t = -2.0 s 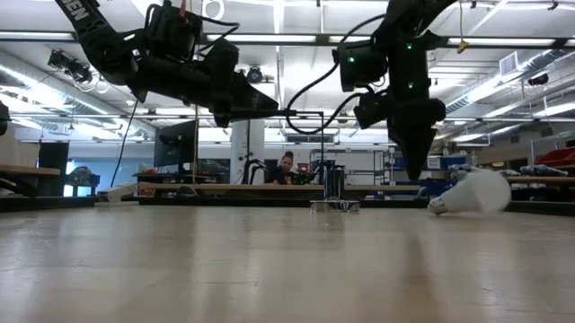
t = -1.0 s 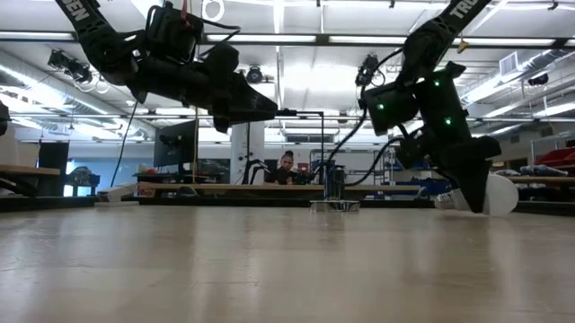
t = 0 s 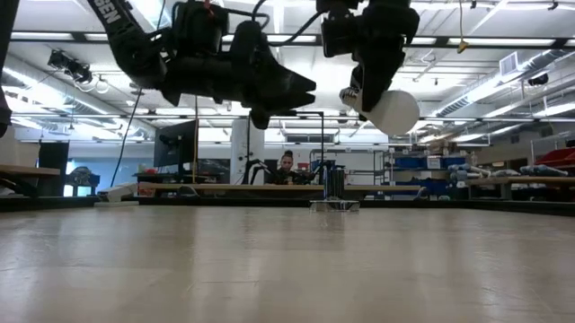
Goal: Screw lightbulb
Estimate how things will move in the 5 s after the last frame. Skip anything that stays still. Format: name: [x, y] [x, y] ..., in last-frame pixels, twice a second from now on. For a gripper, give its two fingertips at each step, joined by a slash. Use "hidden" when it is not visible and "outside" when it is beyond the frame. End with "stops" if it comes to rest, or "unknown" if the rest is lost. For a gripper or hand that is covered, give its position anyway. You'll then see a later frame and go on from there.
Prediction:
white light bulb: [385, 109] [377, 108] [378, 108] [378, 109] [359, 187] [371, 191] [383, 194] [395, 198] stops
robot's left gripper: [315, 99]/[315, 88] [328, 92]/[330, 74] [350, 105]/[354, 87] [350, 102]/[354, 87] [352, 93]/[354, 87] [351, 98]/[352, 93] [349, 102]/[350, 97] [346, 105]/[347, 100] [345, 105]/[347, 101] stops
robot's right gripper: [369, 112]/[365, 120] [359, 107]/[356, 116] [359, 107]/[356, 116] [360, 107]/[356, 116] [361, 105]/[356, 114] [390, 116]/[386, 120] [432, 175]/[430, 176] [415, 170]/[410, 171] [399, 169]/[390, 176] [403, 186]/[386, 190] [409, 194]/[386, 195]

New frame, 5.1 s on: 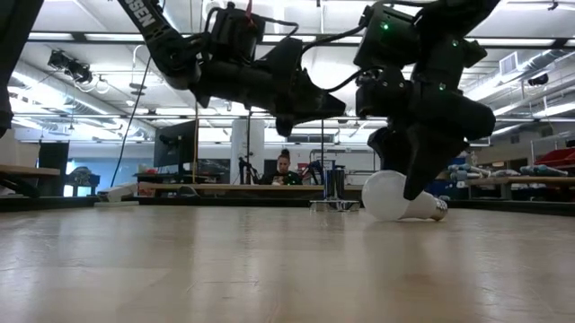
white light bulb: [399, 198] [399, 198] [371, 175] [324, 131] [307, 116] [328, 120] [340, 114] [335, 110] [330, 107] [326, 139] [329, 151]
robot's left gripper: [342, 111]/[344, 107] [335, 113]/[337, 110] [327, 117]/[329, 113] [295, 31]/[296, 28] [276, 14]/[277, 11] [277, 24]/[278, 21] [270, 22]/[270, 21] [283, 44]/[283, 42] [288, 47]/[287, 40] [288, 51]/[287, 44] [288, 55]/[288, 49]
robot's right gripper: [411, 198]/[386, 198] [409, 207]/[384, 205] [394, 199]/[376, 197] [313, 124]/[313, 122] [299, 126]/[306, 128] [326, 124]/[337, 129] [333, 119]/[344, 126] [329, 59]/[335, 73] [319, 86]/[327, 95] [318, 144]/[329, 149] [321, 155]/[333, 160]

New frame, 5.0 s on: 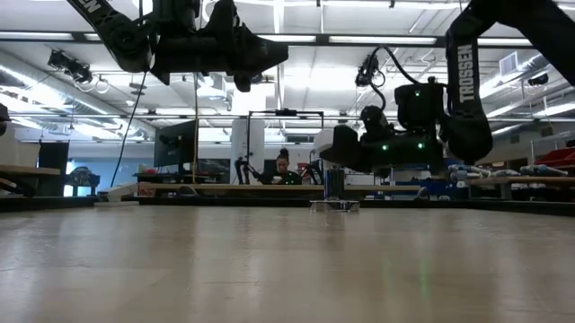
white light bulb: [329, 151] [297, 153] [298, 153] stops
metal lamp socket with base: [334, 193] [305, 193] stops
robot's left gripper: [288, 55]/[288, 49] [288, 55]/[288, 49] [286, 63]/[286, 58] [286, 64]/[286, 59] [286, 65]/[286, 59] [286, 65]/[285, 59] [281, 66]/[281, 62] [278, 58]/[278, 57] [253, 69]/[252, 69] [253, 73]/[253, 72] [252, 75]/[252, 75]
robot's right gripper: [321, 155]/[333, 160] [290, 163]/[301, 168] [295, 165]/[307, 170] [294, 165]/[306, 169] [296, 166]/[311, 171] [301, 150]/[317, 155] [305, 87]/[316, 95] [286, 85]/[289, 86] [286, 118]/[287, 118] [293, 130]/[294, 130] [301, 130]/[301, 130]

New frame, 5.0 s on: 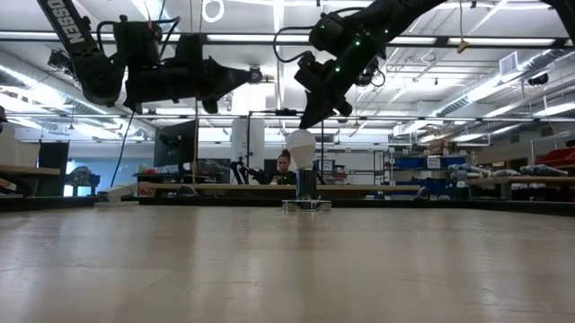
robot's left gripper: [252, 75]/[252, 75] [252, 76]/[252, 75] [252, 76]/[252, 76] [252, 76]/[252, 76] [252, 76]/[252, 75] [252, 76]/[252, 76] [252, 76]/[252, 75] [252, 76]/[252, 75] [253, 89]/[253, 88] [253, 100]/[253, 100] [253, 101]/[253, 101]
robot's right gripper: [301, 130]/[301, 130] [305, 130]/[306, 130] [311, 131]/[311, 131] [317, 130]/[317, 130] [309, 129]/[310, 129] [307, 128]/[308, 129] [302, 120]/[310, 122] [297, 117]/[306, 122] [298, 126]/[304, 129] [301, 138]/[306, 139] [301, 139]/[314, 144]

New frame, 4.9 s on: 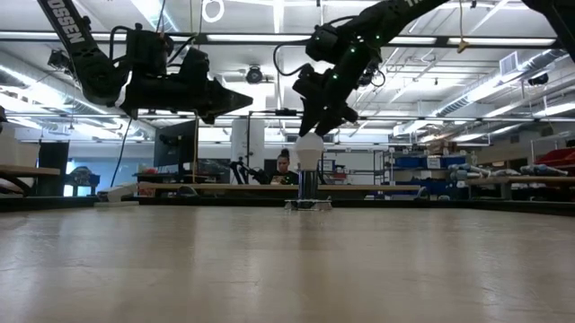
robot's right gripper: [302, 139]/[313, 143] [296, 124]/[305, 126] [306, 135]/[307, 136] [304, 138]/[313, 141] [296, 130]/[308, 133] [301, 129]/[306, 130] [302, 128]/[305, 130] [301, 143]/[305, 144] [300, 143]/[314, 145] [303, 129]/[307, 132] [308, 139]/[310, 141]

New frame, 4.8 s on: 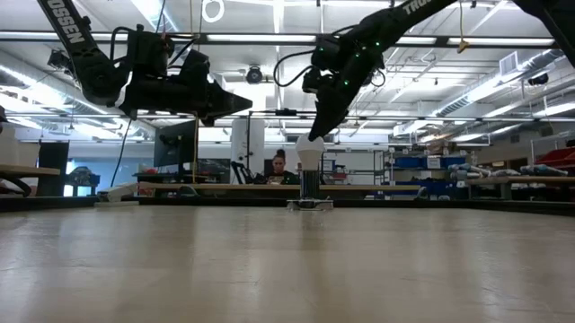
robot's right gripper: [309, 138]/[311, 141] [308, 140]/[317, 144] [298, 132]/[311, 136] [301, 133]/[302, 134] [299, 144]/[304, 145] [296, 145]/[311, 149] [300, 135]/[303, 134] [302, 134]/[304, 136] [300, 140]/[310, 144] [292, 129]/[305, 134] [301, 133]/[302, 133]

